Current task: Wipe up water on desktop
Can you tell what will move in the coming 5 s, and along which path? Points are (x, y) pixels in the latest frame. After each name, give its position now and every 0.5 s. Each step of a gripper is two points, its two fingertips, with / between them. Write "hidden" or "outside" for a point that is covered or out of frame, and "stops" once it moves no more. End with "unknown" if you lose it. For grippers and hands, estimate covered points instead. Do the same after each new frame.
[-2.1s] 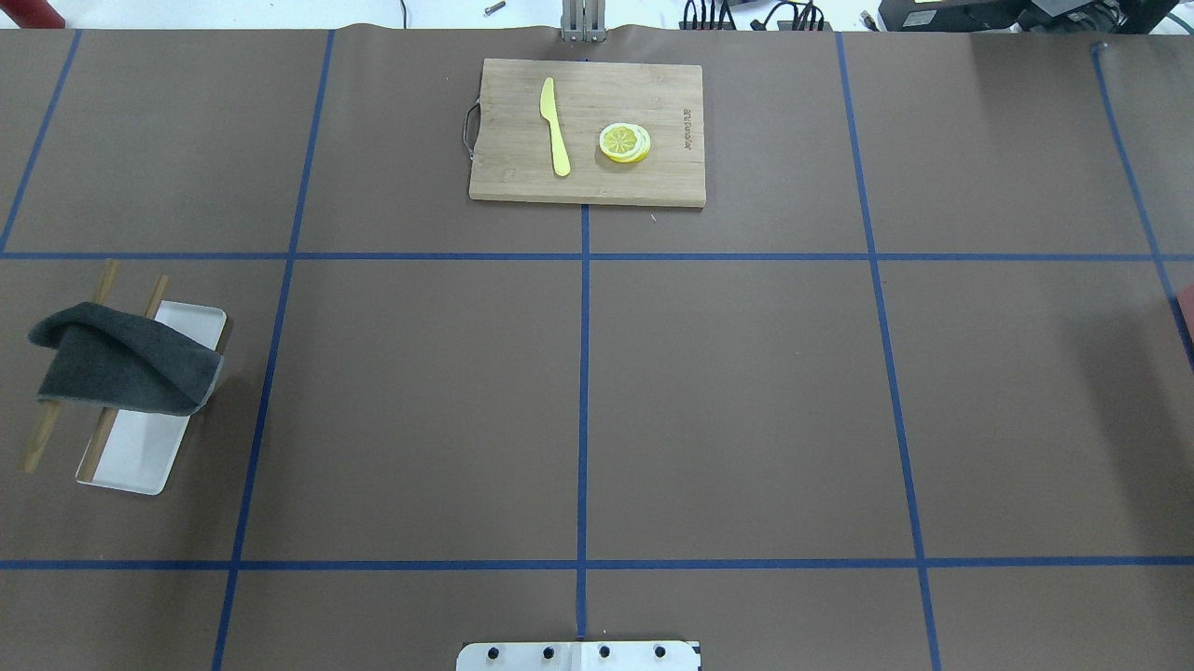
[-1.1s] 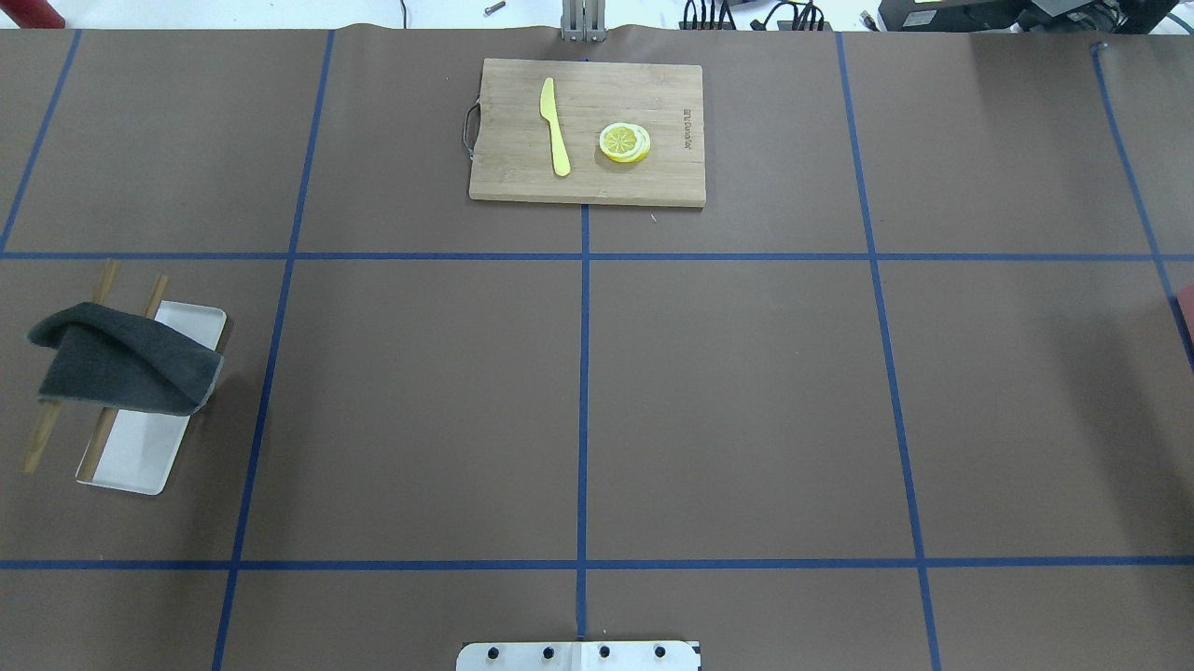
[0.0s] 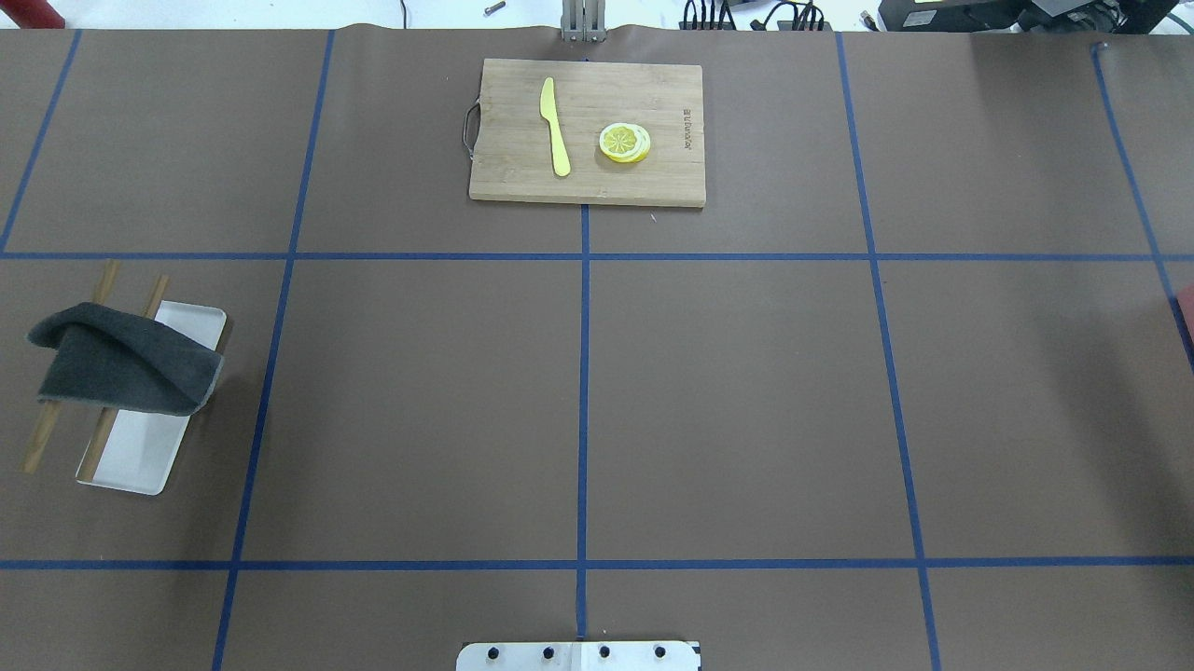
robot's left gripper: outside outside outside outside/(32, 295) (46, 284)/(87, 298) (61, 288)/(96, 302) (69, 294)/(93, 303) (71, 296)/(94, 306) (65, 310)/(86, 320) stops

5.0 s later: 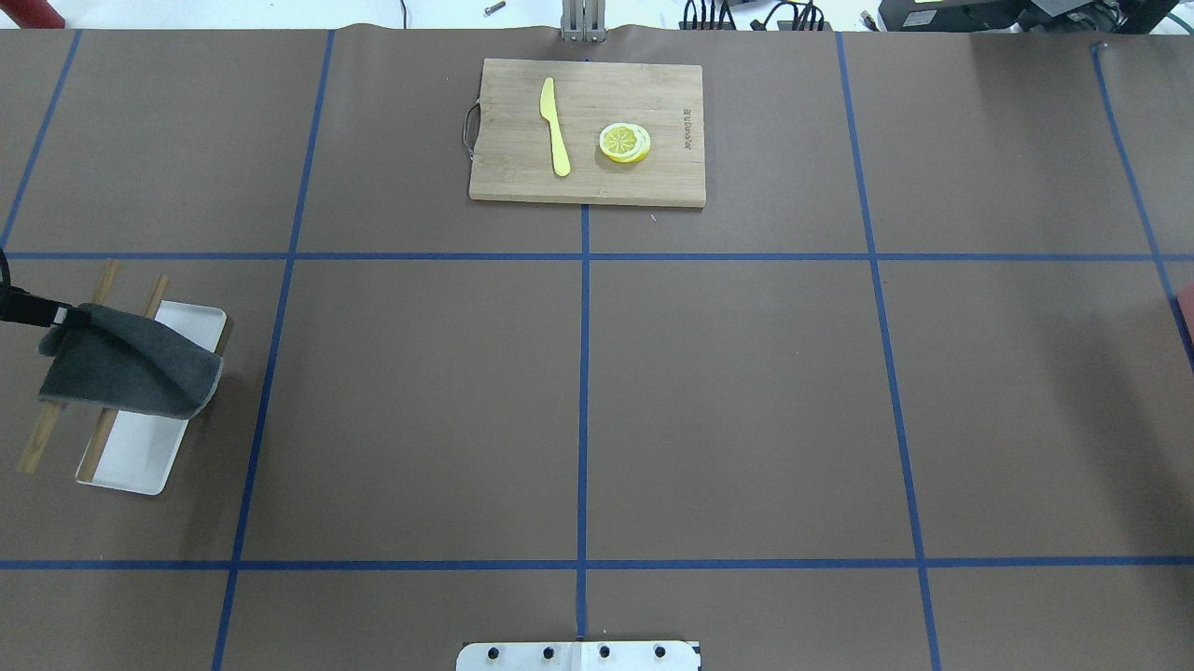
dark gray cloth: (127, 363) (126, 363) (123, 360) (129, 348) (187, 286) (268, 205) (376, 173) (482, 180) (551, 174) (609, 233) (618, 248)
robot's left gripper: (72, 313)/(90, 319) (71, 314)/(89, 320) (79, 317)/(81, 317) (83, 313)/(84, 313) (136, 254)/(136, 254) (215, 159)/(215, 158) (319, 116)/(319, 114) (434, 126)/(434, 124) (500, 124)/(501, 122) (565, 185)/(566, 183) (580, 199)/(581, 197)
robot's right gripper: outside outside outside outside outside (1182, 189)/outside (1041, 166)/(1092, 112) (841, 198)/(890, 132) (696, 255)/(747, 187) (634, 288)/(686, 218) (619, 299)/(671, 230)

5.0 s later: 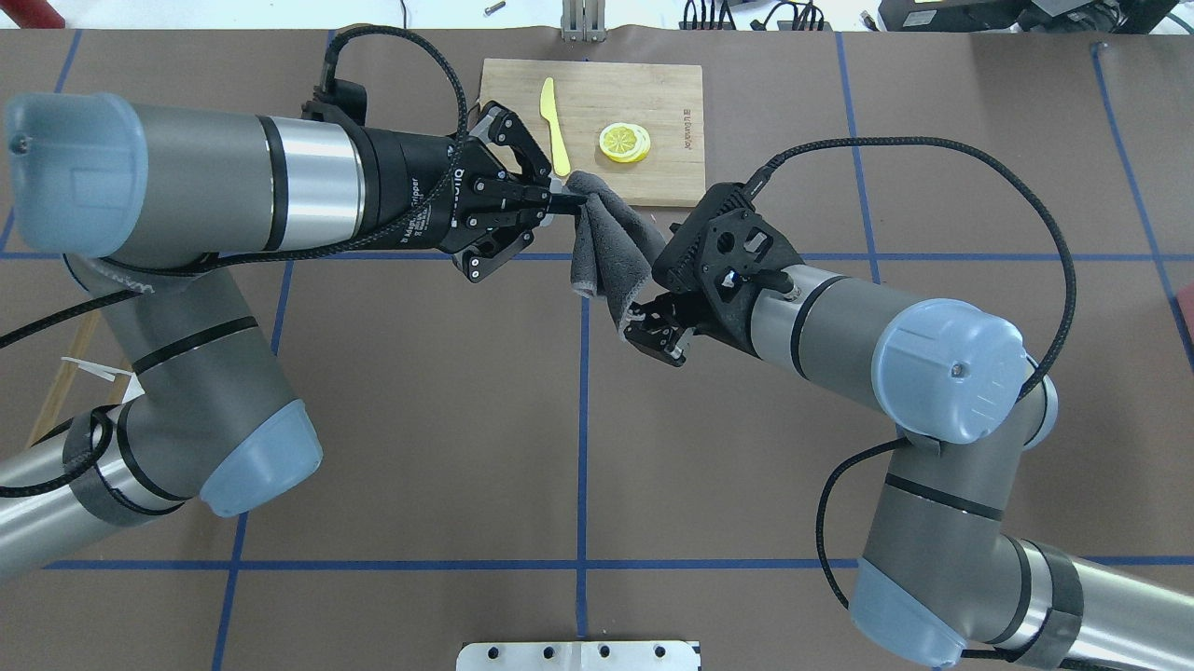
dark gray cloth: (618, 248) (620, 267) (620, 281) (617, 285) (634, 276) (682, 247) (730, 218) (783, 210) (847, 242) (910, 276) (971, 323)
robot's left gripper: (580, 199)/(581, 197) (583, 210)/(584, 208) (586, 231)/(587, 229) (585, 234)/(586, 232) (552, 252)/(562, 231) (425, 242)/(469, 176) (259, 215)/(317, 200) (39, 185)/(108, 200) outside outside outside
robot's right gripper: (619, 299)/(671, 230) (625, 280)/(661, 233) (631, 272)/(661, 234) (651, 251)/(652, 249) (662, 235)/(664, 233) (705, 169)/(707, 168) (778, 123)/(781, 122) (834, 147)/(836, 146) (877, 181)/(879, 180) (954, 234)/(956, 233) (1044, 299)/(1046, 298)

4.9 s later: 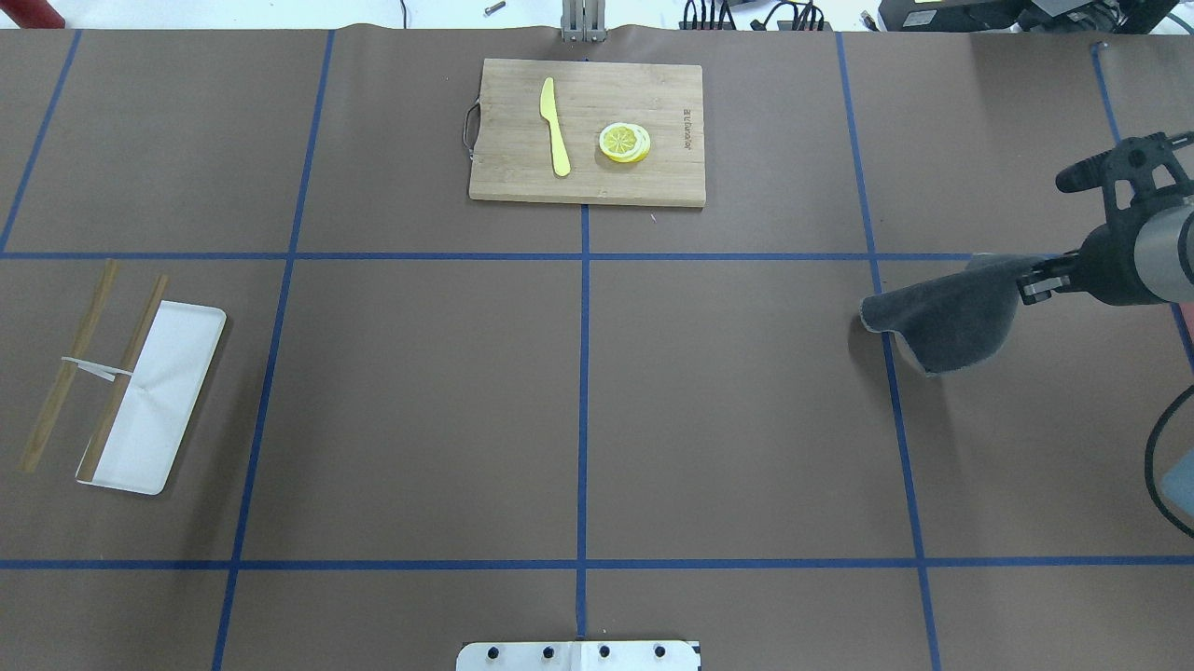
dark gray cloth: (953, 311) (1012, 352) (971, 349) (843, 369) (808, 386) (827, 398) (986, 383) (1069, 391) (1001, 402) (826, 434) (790, 445)
robot's right gripper: (1017, 279)/(1019, 278) (1111, 338)/(1113, 337) (1019, 302)/(1021, 301) (811, 319)/(813, 319) (716, 347)/(718, 347) (852, 366)/(853, 366) (1088, 380)/(1090, 379) outside (1032, 370)/(1034, 369) (785, 417)/(787, 417) (744, 434)/(746, 433)

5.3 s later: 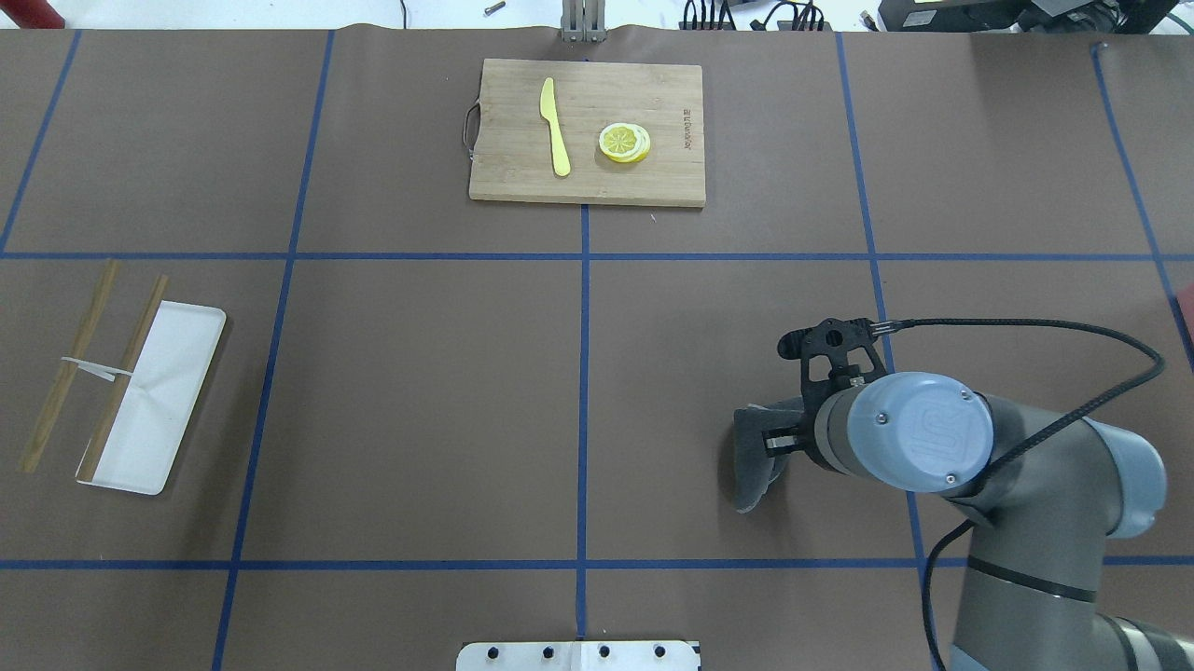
dark gray cloth: (770, 451) (904, 442) (1040, 431) (1024, 433) (901, 451) (741, 460) (713, 413) (815, 332) (963, 293) (1125, 289) hidden
robot's right gripper: (805, 432)/(807, 431) (997, 436)/(1000, 435) (1171, 432)/(1173, 431) (1116, 415)/(1118, 414) (875, 435)/(877, 434) (699, 450)/(701, 450) (724, 393)/(726, 393) (858, 303)/(860, 302) (1019, 252)/(1022, 251) outside outside

